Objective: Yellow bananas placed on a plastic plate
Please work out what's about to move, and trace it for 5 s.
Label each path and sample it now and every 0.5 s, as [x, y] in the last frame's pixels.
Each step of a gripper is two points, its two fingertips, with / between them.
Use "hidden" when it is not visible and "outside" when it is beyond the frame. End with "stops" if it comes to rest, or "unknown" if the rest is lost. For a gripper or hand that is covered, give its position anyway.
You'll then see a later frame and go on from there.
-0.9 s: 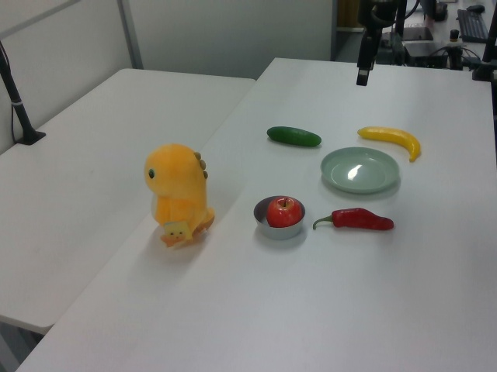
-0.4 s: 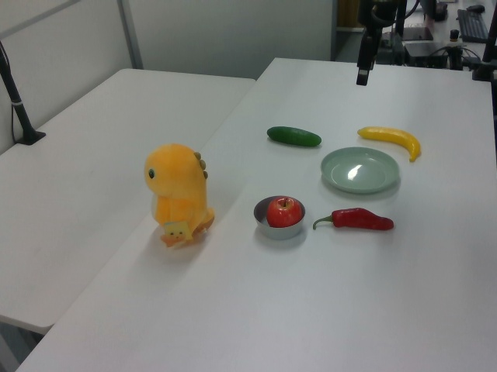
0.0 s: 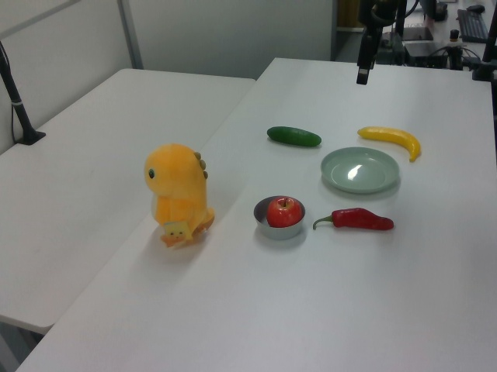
yellow banana: [393, 138] [393, 138] [393, 138] [393, 138] [393, 138] [393, 138] [393, 138] [393, 138] [394, 136] [394, 116] [392, 93]
gripper: [368, 70]/[361, 84] [367, 69]/[362, 83] [369, 68]/[370, 83] [388, 64]/[388, 77] [405, 70]/[400, 82] [401, 95]/[392, 108] [397, 115]/[387, 128] [397, 126]/[388, 139] [394, 132]/[391, 137] [393, 118]/[389, 123] [392, 88]/[389, 92]

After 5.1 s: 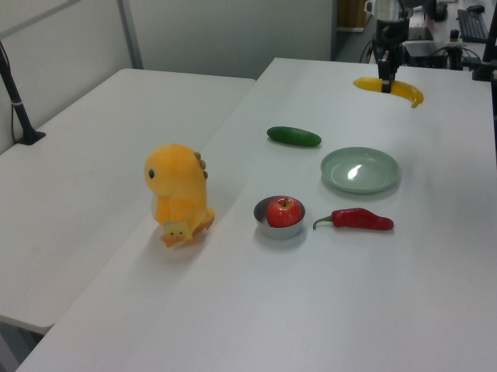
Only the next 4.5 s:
yellow banana: [391, 89] [374, 118] [359, 158] [357, 163] stops
gripper: [390, 88]/[387, 92] [375, 114]/[371, 119] [357, 155]/[353, 160] [355, 161]/[350, 166] [358, 154]/[348, 167] [359, 125]/[345, 140] [373, 61]/[358, 75] [387, 42]/[374, 55] [382, 49]/[373, 63] [371, 55]/[366, 68]

